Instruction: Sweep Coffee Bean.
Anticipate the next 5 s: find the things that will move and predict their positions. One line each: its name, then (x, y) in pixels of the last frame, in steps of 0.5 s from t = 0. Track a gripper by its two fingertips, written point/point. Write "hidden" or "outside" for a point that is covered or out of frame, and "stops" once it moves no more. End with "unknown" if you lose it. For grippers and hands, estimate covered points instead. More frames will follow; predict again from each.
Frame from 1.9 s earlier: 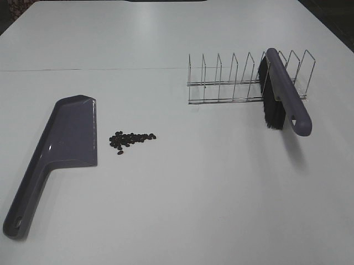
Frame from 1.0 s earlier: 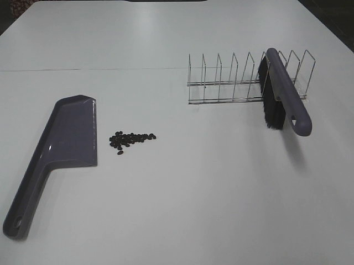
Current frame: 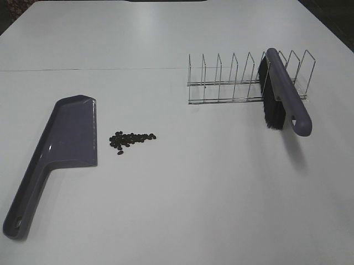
dark purple dustpan: (58, 153) (58, 153) (58, 153) (58, 153) (58, 153) (58, 153) (58, 153) (58, 153) (58, 153) (53, 152) (45, 153)
left gripper: outside outside outside outside outside outside outside (0, 190)/(37, 180) (3, 195)/(49, 186) (12, 188)/(43, 184) (10, 185)/(29, 185)

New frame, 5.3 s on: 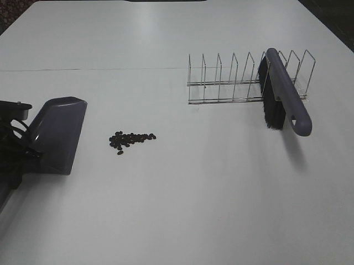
dark purple dustpan: (38, 155) (31, 140) (29, 137) (30, 137) (31, 137) (31, 137) (32, 137) (32, 137) (32, 137) (31, 141) (28, 145)
purple hand brush with black bristles: (282, 94) (282, 94) (282, 94) (282, 94) (282, 94) (282, 94) (282, 94) (290, 93) (296, 80) (322, 52) (338, 56)
left gripper: (0, 186)/(15, 188) (0, 171)/(6, 174) (0, 168)/(4, 170) (0, 168)/(5, 171) (0, 168)/(7, 171) (0, 169)/(9, 171) (0, 169)/(10, 171) (0, 169)/(10, 171) (0, 168)/(11, 171) (0, 172)/(7, 175) (0, 172)/(4, 175)
right gripper: outside outside (326, 49)/(353, 44) (285, 43)/(325, 38) (273, 62)/(314, 58) (268, 75)/(305, 73) (262, 87)/(295, 85) (275, 87)/(292, 83) (280, 73)/(298, 66) (306, 45)/(327, 37) (325, 51)/(348, 42)

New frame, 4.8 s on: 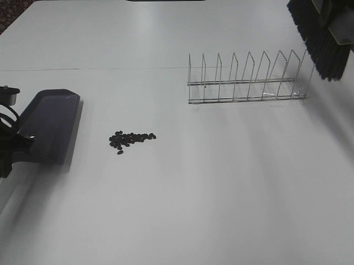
dark purple dustpan: (30, 145) (26, 145) (40, 141) (61, 142) (69, 147) (71, 150) (73, 152) (77, 154) (77, 153) (72, 148) (67, 143)
purple hand brush with black bristles: (339, 34) (338, 88) (311, 116) (277, 116) (248, 119) (215, 127) (158, 145) (117, 144) (128, 99) (193, 102) (257, 105)
pile of coffee beans: (129, 140) (129, 140) (129, 140) (129, 140) (129, 140) (129, 140) (126, 140) hidden (84, 151) (78, 147) (73, 143)
left gripper: (0, 174)/(5, 177) (0, 169)/(2, 173) (3, 158)/(12, 165) (12, 158)/(29, 167) (19, 165)/(35, 175) (21, 169)/(37, 179) (25, 174)/(41, 184) (27, 178)/(44, 187) (36, 178)/(55, 187) (29, 176)/(49, 183) (23, 174)/(43, 180)
right gripper: (324, 27)/(346, 18) (327, 86)/(351, 77) (297, 116)/(320, 105) (254, 115)/(274, 104) (221, 117)/(238, 107) (190, 125)/(203, 115) (138, 139)/(153, 129) (96, 134)/(116, 126) (113, 85)/(134, 76) (174, 94)/(196, 83) (234, 103)/(257, 90)

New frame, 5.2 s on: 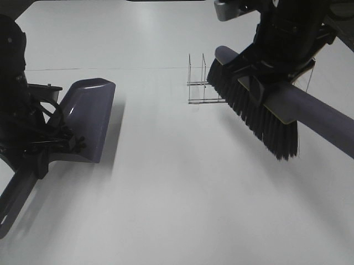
dark purple dustpan: (65, 141) (65, 140) (66, 138) (66, 136) (67, 135) (67, 135) (67, 135) (67, 135) (68, 135) (69, 134) (76, 130)
purple hand brush with black bristles: (283, 107) (305, 109) (327, 112) (327, 108) (315, 101) (305, 96) (305, 95) (304, 93) (304, 95) stops
pile of coffee beans: (70, 142) (72, 140) (73, 139) (75, 137) (75, 136) (75, 136) (75, 136) (75, 136) (76, 136) (77, 134) (82, 130)
left gripper: (20, 173)/(41, 178) (23, 172)/(44, 177) (26, 171)/(47, 175) (28, 169)/(50, 174) (29, 169)/(50, 173) (29, 169)/(50, 173) (29, 169)/(50, 173) (29, 169)/(50, 173) (31, 169)/(52, 172) (33, 168)/(54, 171) (41, 164)/(62, 167)
right gripper: (258, 106)/(282, 93) (284, 109)/(307, 96) (309, 112)/(331, 100) (313, 107)/(332, 97) (301, 98)/(318, 89) (291, 90)/(308, 83) (291, 90)/(308, 82) (290, 89)/(308, 81) (287, 73)/(314, 68) (284, 54)/(321, 52) outside

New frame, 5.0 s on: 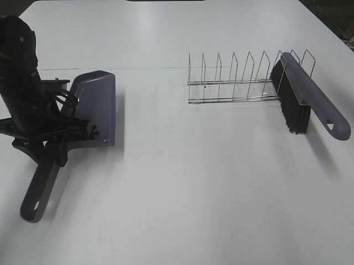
dark purple dustpan: (76, 130) (56, 124) (66, 132) (73, 133) (76, 135) stops
pile of coffee beans: (82, 130) (61, 123) (69, 130) (76, 131) (79, 134) stops
left gripper: (41, 164)/(62, 167) (24, 160)/(45, 159) (35, 166)/(55, 166) (42, 166)/(62, 166) (41, 164)/(73, 160) (29, 157)/(68, 155) outside outside outside outside outside
right gripper: outside outside (333, 55)/(353, 52) (349, 77)/(353, 75) outside outside outside outside outside outside outside

